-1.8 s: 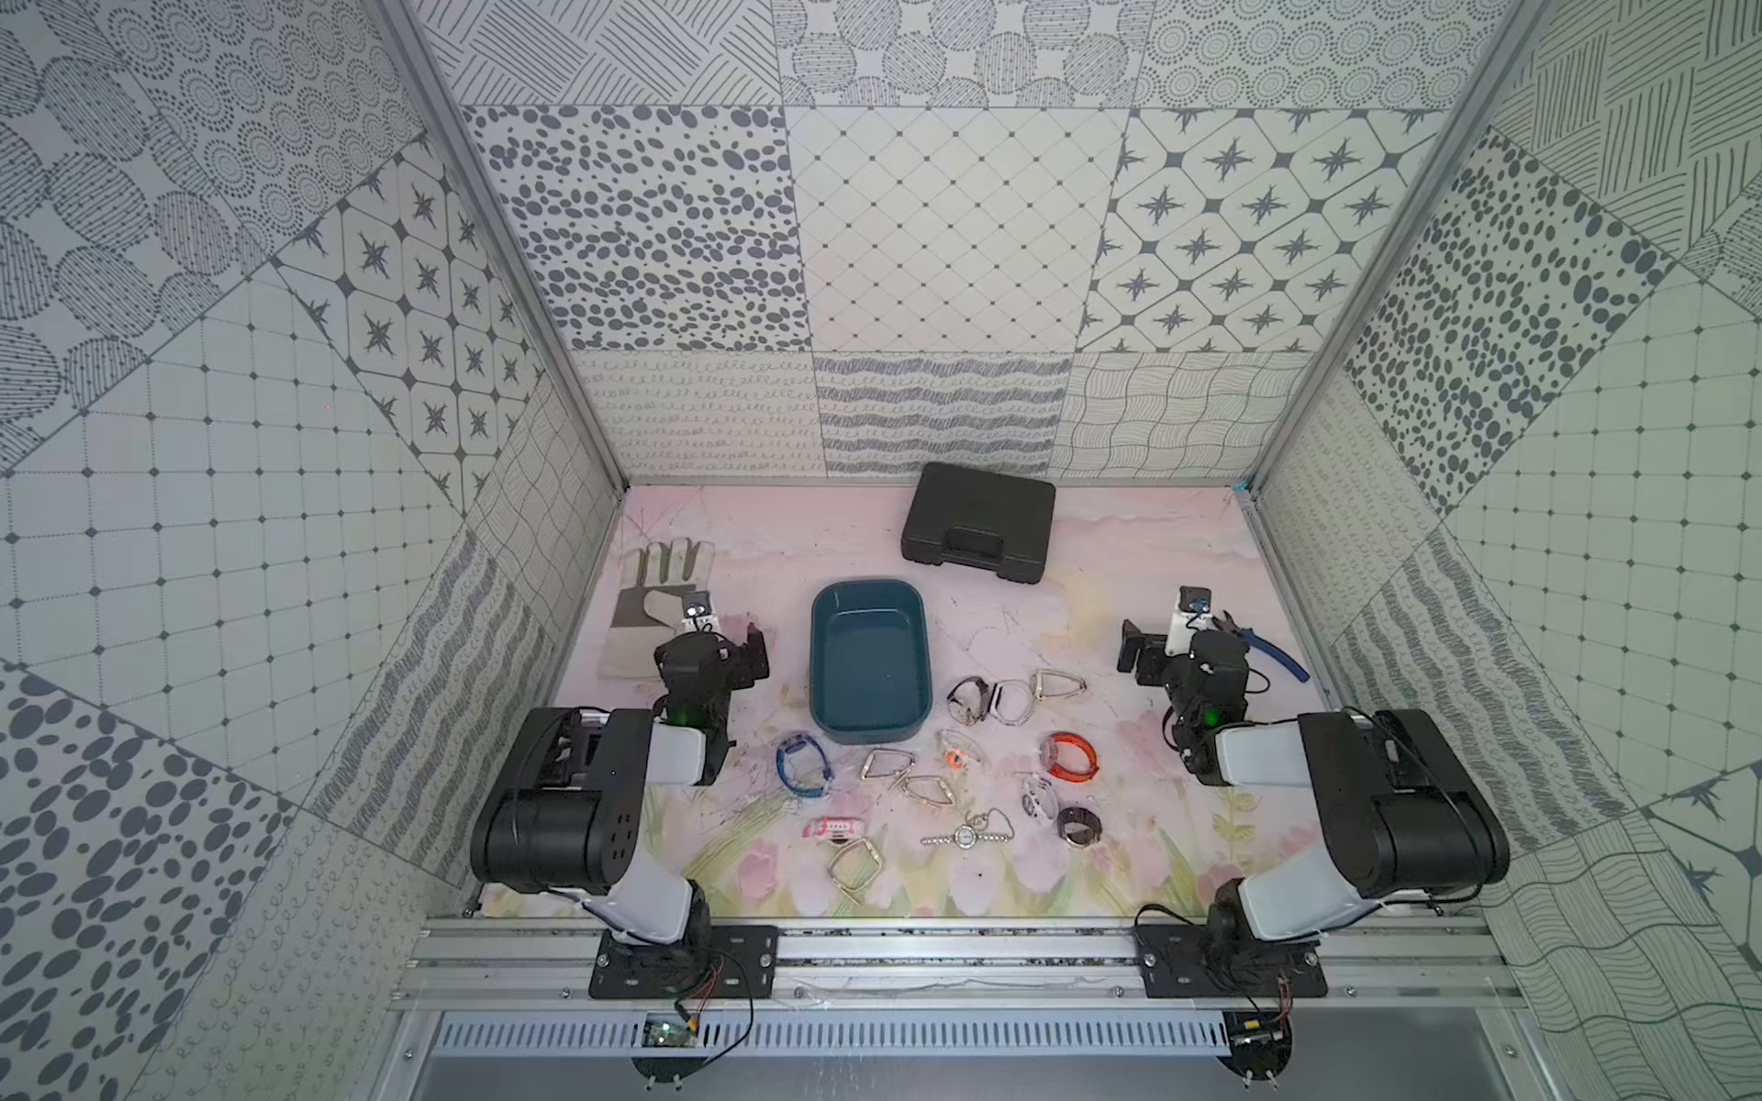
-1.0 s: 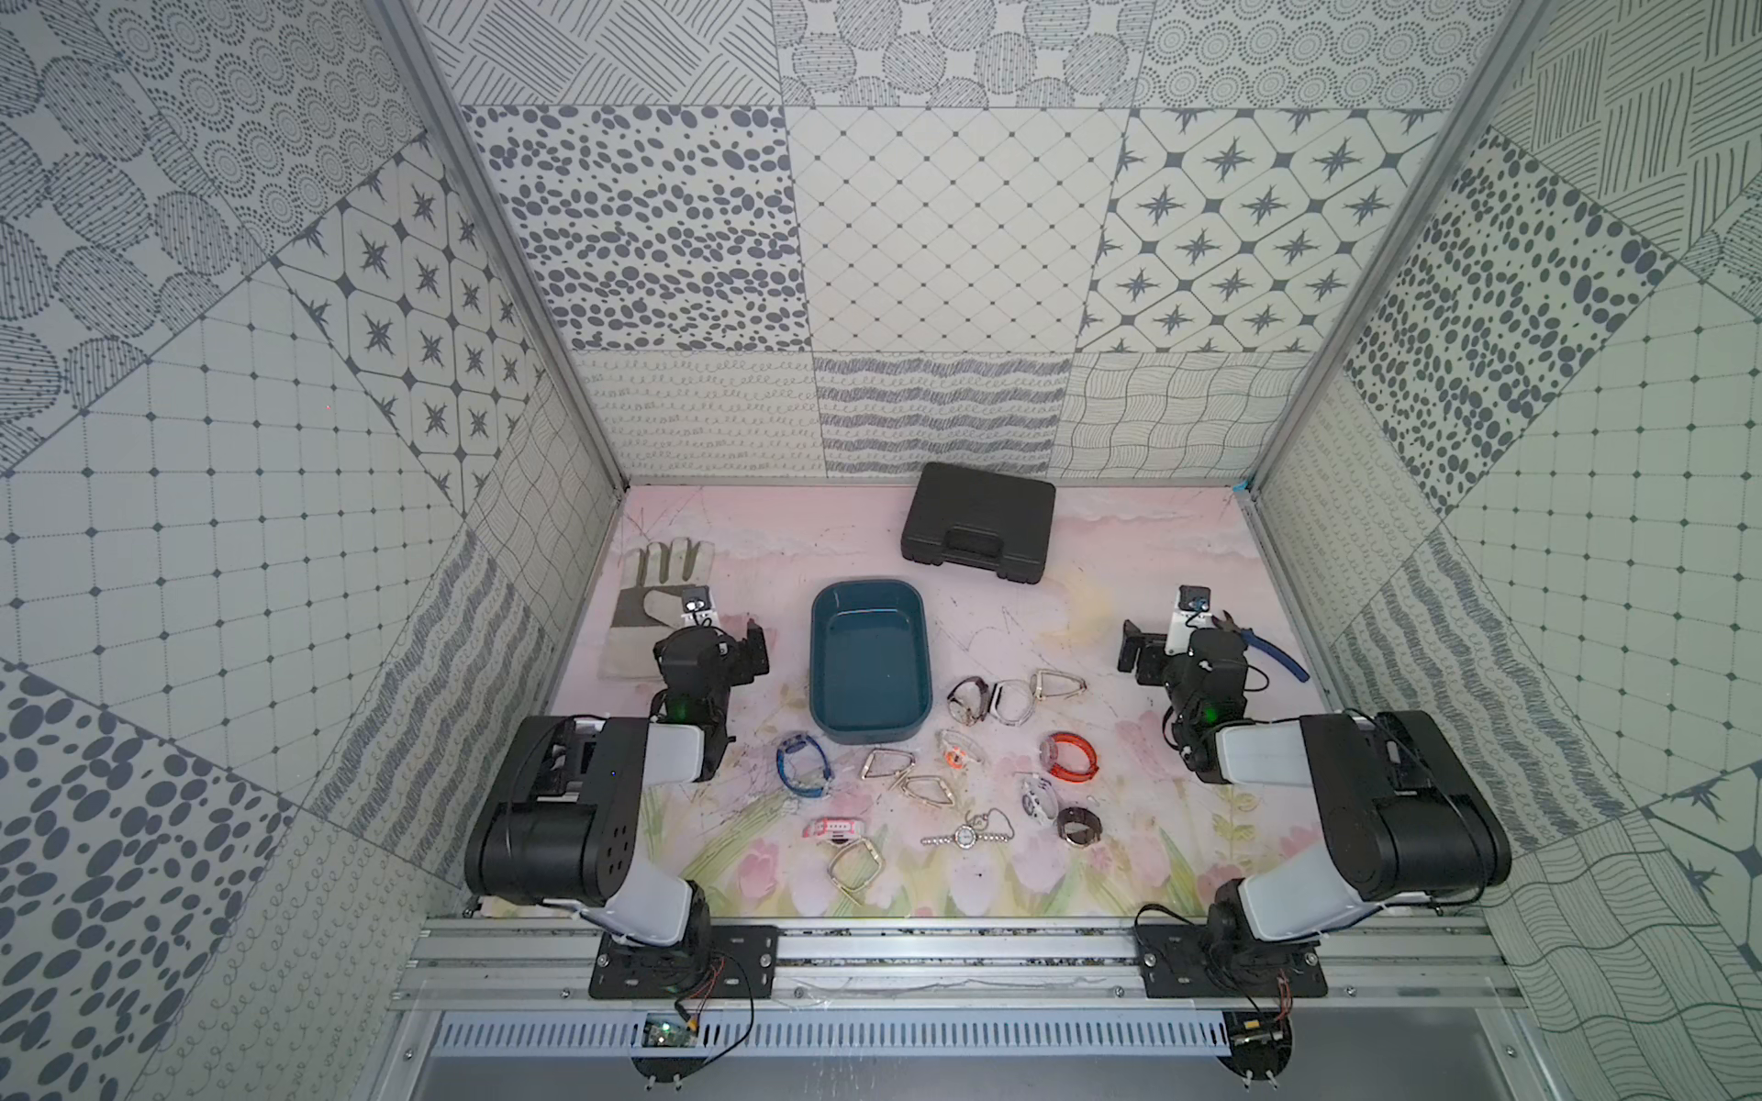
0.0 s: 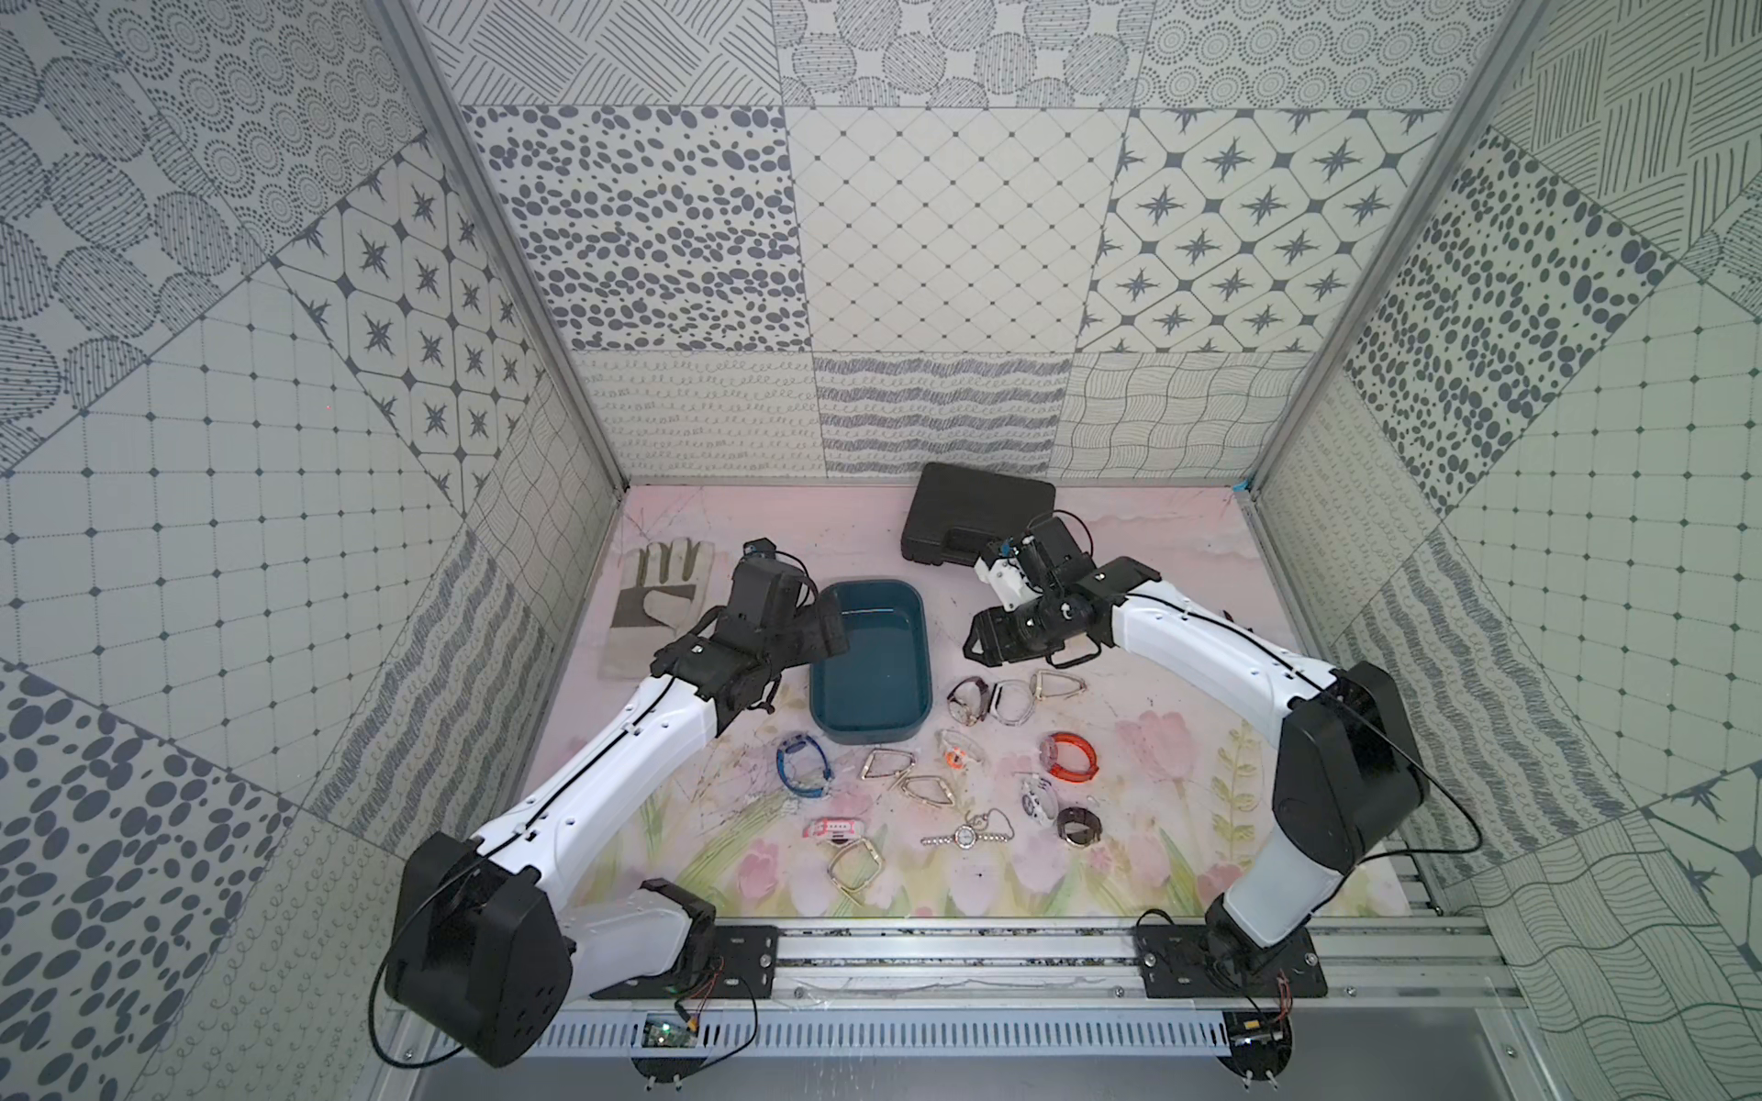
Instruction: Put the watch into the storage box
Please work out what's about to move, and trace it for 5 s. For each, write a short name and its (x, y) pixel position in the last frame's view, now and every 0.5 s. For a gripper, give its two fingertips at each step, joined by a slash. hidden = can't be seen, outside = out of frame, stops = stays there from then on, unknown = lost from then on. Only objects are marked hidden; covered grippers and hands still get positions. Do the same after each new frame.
robot's left gripper: (772, 630)/(839, 615) (765, 671)/(833, 654) stops
robot's right gripper: (966, 652)/(995, 647) (941, 698)/(968, 694) (944, 695)/(972, 691) (946, 687)/(968, 683) (952, 697)/(971, 693) (955, 711)/(977, 703) (952, 699)/(974, 690) (953, 709)/(975, 698) (954, 720)/(973, 709) stops

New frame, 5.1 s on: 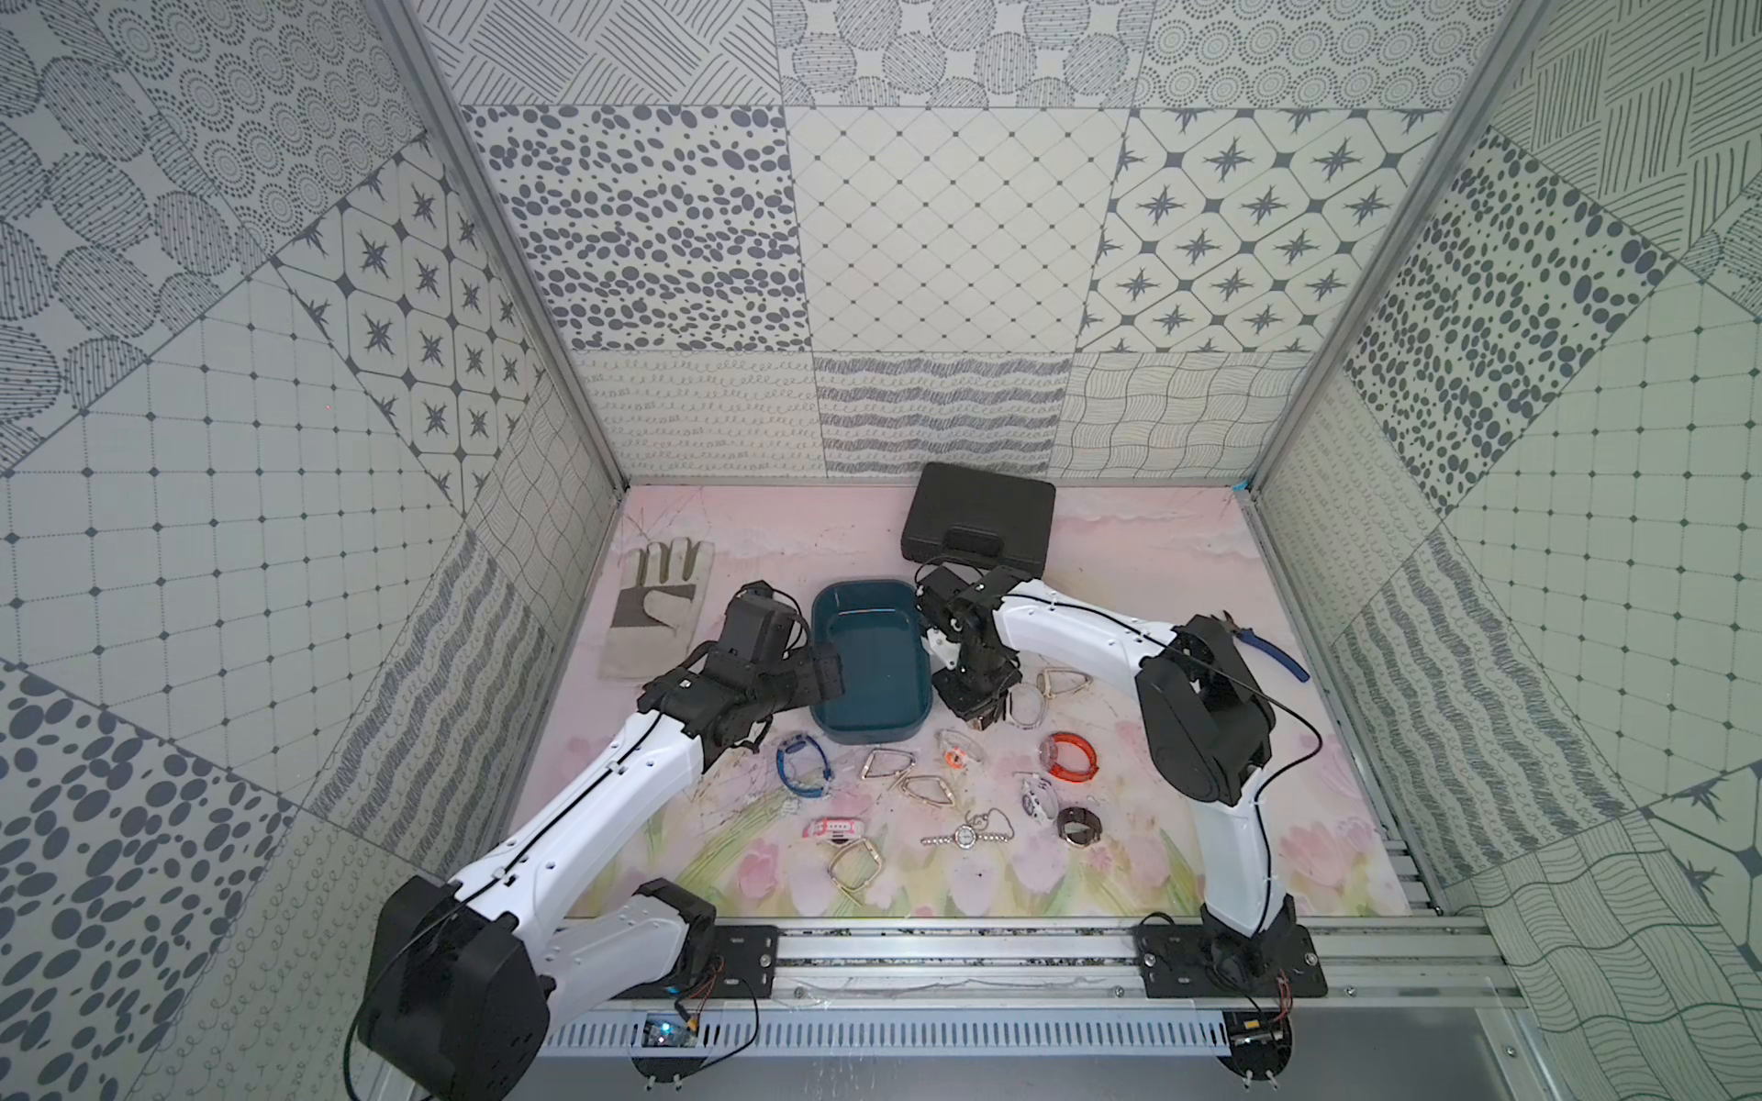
black watch: (977, 707) (969, 666) (922, 670) (874, 674) stops
blue watch: (801, 762) (801, 762) (801, 762) (801, 762) (801, 762) (801, 762) (801, 762) (804, 762) (812, 757) (819, 717) (853, 657)
robot's left gripper: (772, 678)/(838, 663) (771, 677)/(838, 661) (756, 678)/(824, 659) (734, 694)/(801, 669) (737, 726)/(802, 698) (747, 773)/(807, 742) (755, 801)/(799, 778) (763, 795)/(802, 776) (790, 770)/(793, 769) (784, 733)/(788, 732) (842, 641)/(845, 640)
robot's right gripper: (965, 718)/(971, 714) (960, 668)/(966, 665) (890, 620)/(896, 617) (853, 654)/(860, 650) (857, 669)/(865, 664) (876, 649)/(893, 639) (925, 656)/(944, 645) (935, 666)/(954, 655) (942, 677)/(960, 667) (952, 671)/(970, 661) (969, 672)/(987, 664)

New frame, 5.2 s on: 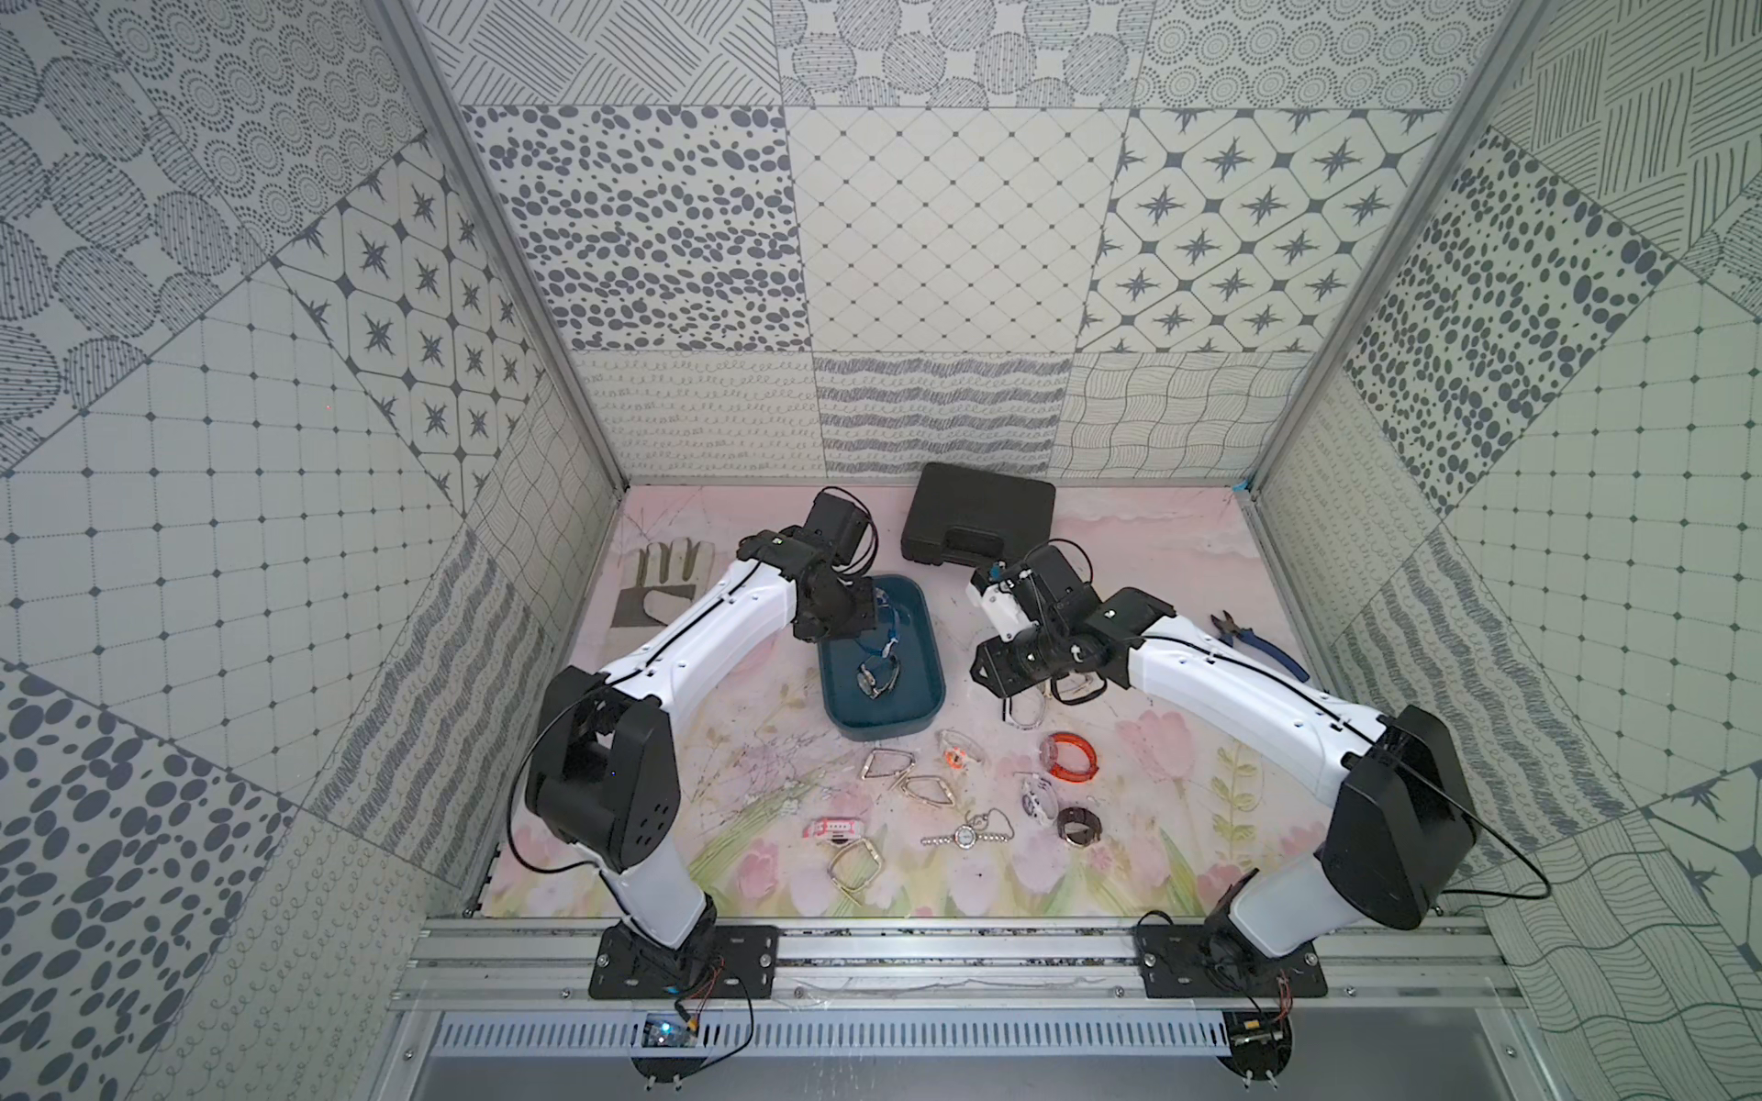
cream watch with rose-gold case: (1063, 680) (1063, 680) (1063, 680) (1063, 680) (1063, 680) (1063, 680) (1063, 680) (1064, 679) (1049, 667) (954, 639) (856, 642)
robot's left gripper: (857, 627)/(860, 627) (874, 619)/(877, 618) (863, 635)/(866, 634) (843, 634)/(882, 628) (854, 619)/(900, 612) (849, 624)/(896, 619) (846, 631)/(894, 626) (844, 636)/(890, 630) (824, 667)/(871, 661) (801, 692)/(849, 682) (781, 694)/(829, 683)
robot's right gripper: (973, 675)/(991, 667) (972, 678)/(990, 671) (973, 676)/(991, 668) (1016, 665)/(1038, 661) (1054, 679)/(1078, 678) (1072, 684)/(1098, 685) (1075, 676)/(1099, 677) (1080, 678)/(1084, 678) (1081, 649)/(1083, 649) (950, 615)/(953, 614) (856, 615)/(858, 614)

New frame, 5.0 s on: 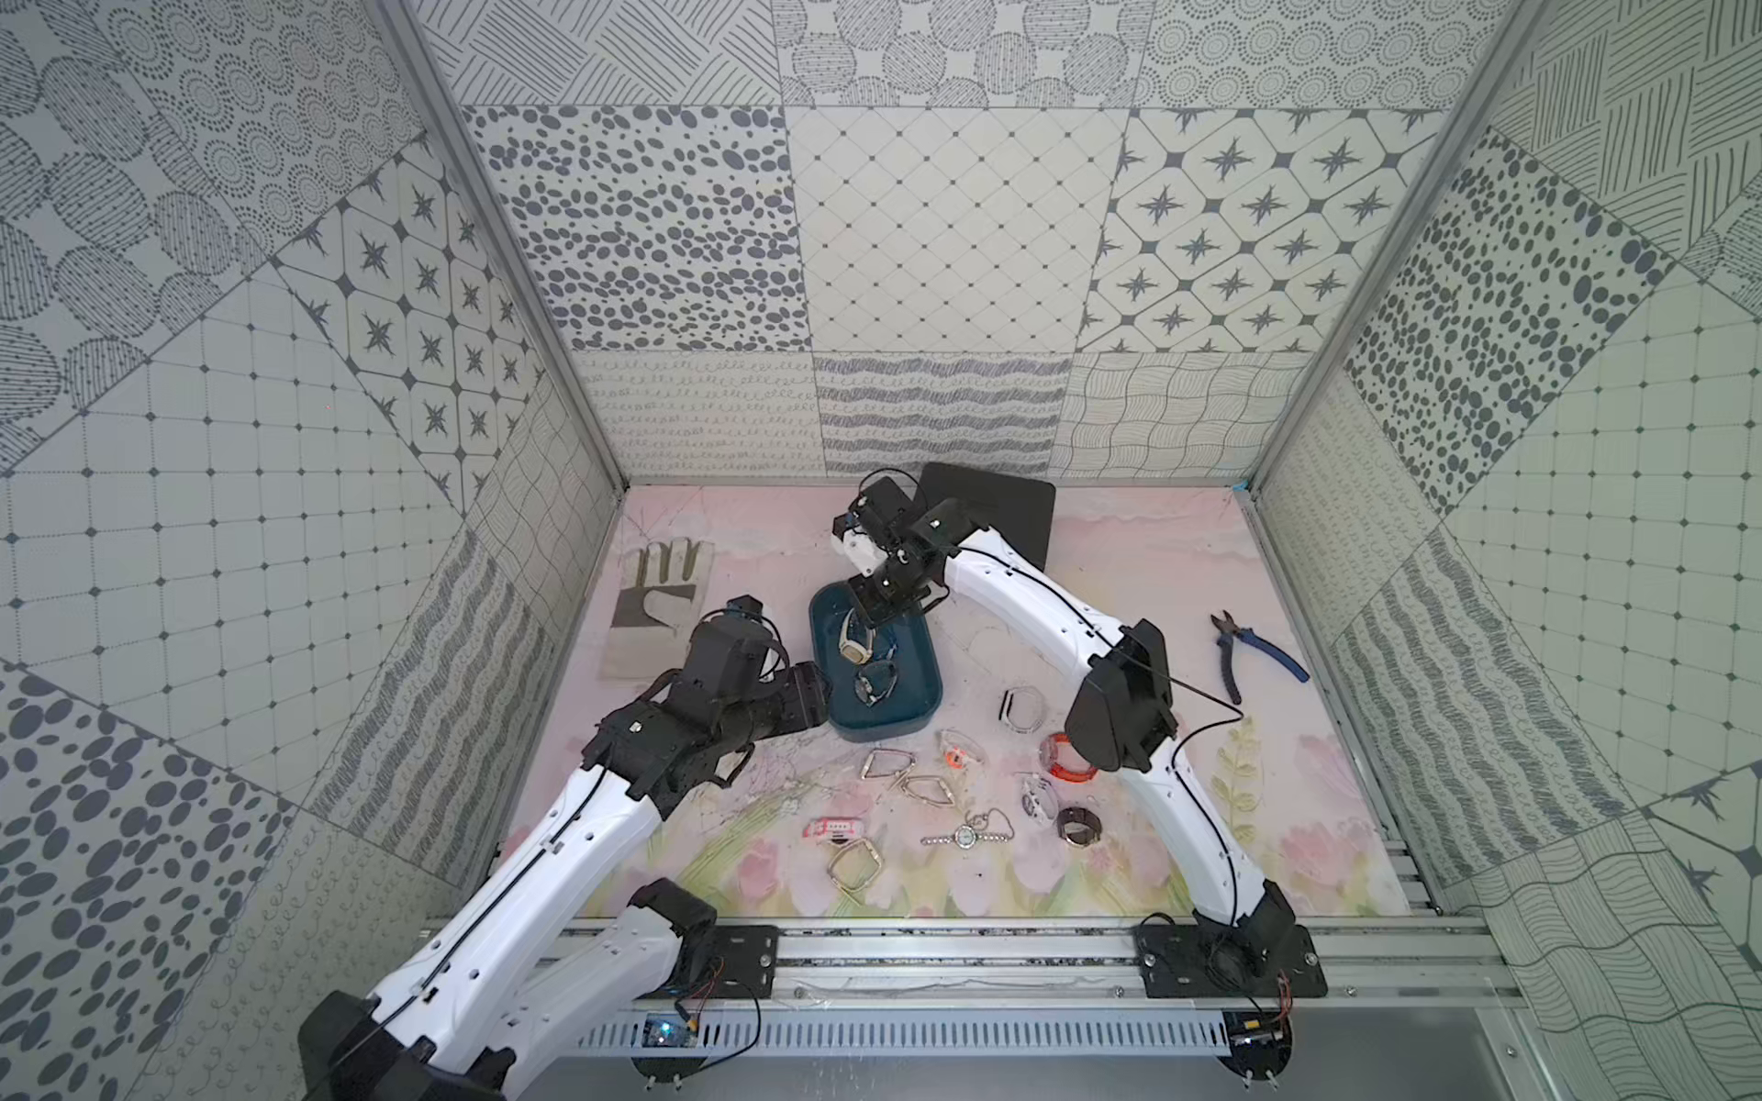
cream watch with rose-gold case: (856, 641) (849, 652) (840, 669) (846, 683) stops
robot's left gripper: (781, 694)/(830, 683) (775, 694)/(824, 683) (774, 695)/(822, 684) (773, 697)/(821, 685) (774, 699)/(822, 688) (779, 732)/(825, 723) (832, 841)/(873, 849) (856, 879)/(886, 896) (862, 872)/(888, 888) (868, 869)/(872, 871) (910, 850)/(913, 852)
robot's right gripper: (859, 616)/(861, 615) (844, 628)/(845, 626) (826, 642)/(827, 641) (837, 663)/(840, 658) (834, 669)/(848, 654) (878, 586)/(899, 575) (935, 619)/(958, 610) (940, 619)/(963, 609) (942, 621)/(965, 611) (949, 617)/(973, 606) (963, 604)/(988, 593)

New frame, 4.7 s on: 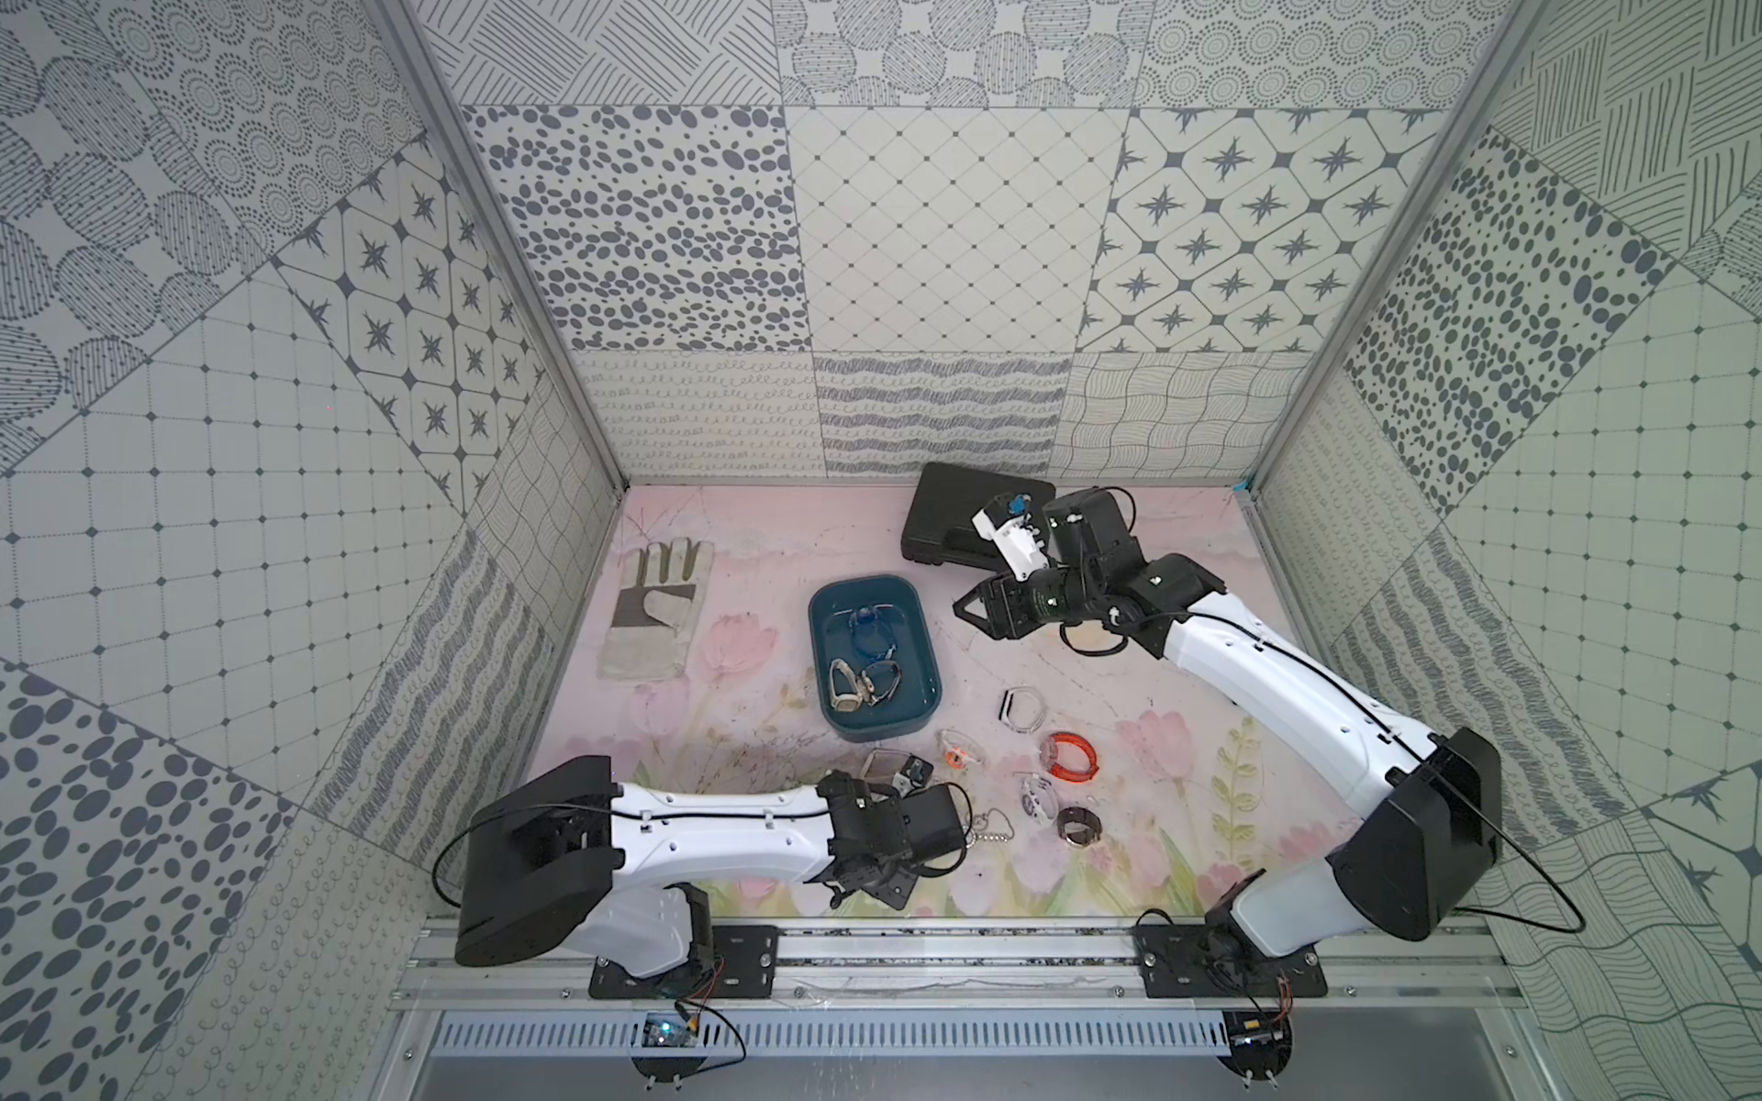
robot's left gripper: (883, 864)/(887, 865) (918, 799)/(922, 801) (917, 678)/(920, 679) (918, 671)/(922, 672) (921, 678)/(924, 679) (919, 682)/(933, 688) (917, 665)/(948, 679) (911, 643)/(946, 658) (882, 688)/(917, 702) stops
robot's right gripper: (955, 610)/(979, 599) (980, 597)/(1005, 590) (1013, 615)/(1039, 610) (1016, 621)/(1042, 615) (1016, 622)/(1042, 616) (1015, 622)/(1042, 616) (1017, 625)/(1043, 620) (1046, 684)/(1076, 683) (1035, 749)/(1060, 743) (1055, 771)/(1079, 763) (1055, 772)/(1079, 763)

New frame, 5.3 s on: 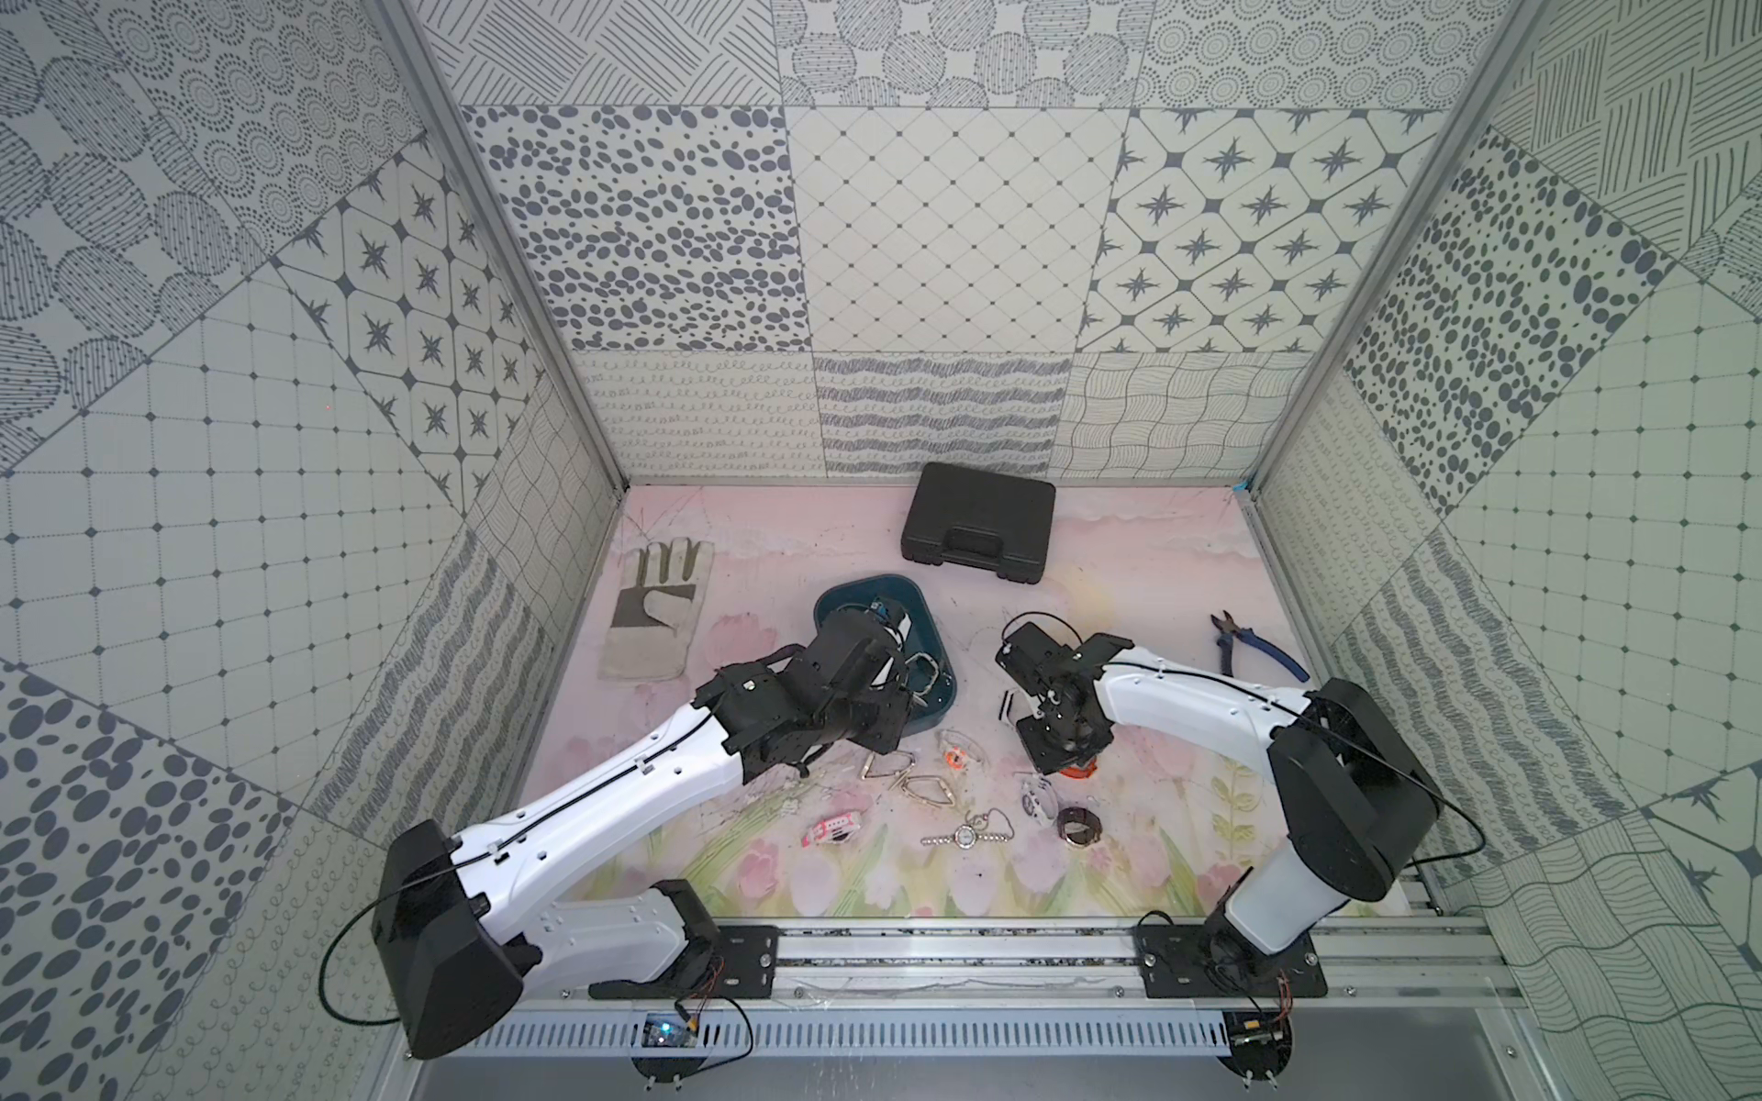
red watch: (1068, 754) (1073, 761) (1076, 754) (1014, 698) (915, 638) (854, 658) stops
robot's left gripper: (876, 695)/(912, 709) (875, 694)/(911, 708) (874, 694)/(910, 708) (844, 698)/(883, 708) (772, 712)/(815, 705) stops
robot's right gripper: (1044, 760)/(1067, 751) (1051, 774)/(1071, 766) (1061, 769)/(1064, 768) (1011, 664)/(1013, 663) (884, 631)/(886, 629) (831, 654)/(833, 653) (835, 656)/(837, 655) (837, 659)/(839, 658) (831, 656)/(834, 655) (827, 661)/(846, 655) (850, 631)/(870, 625)

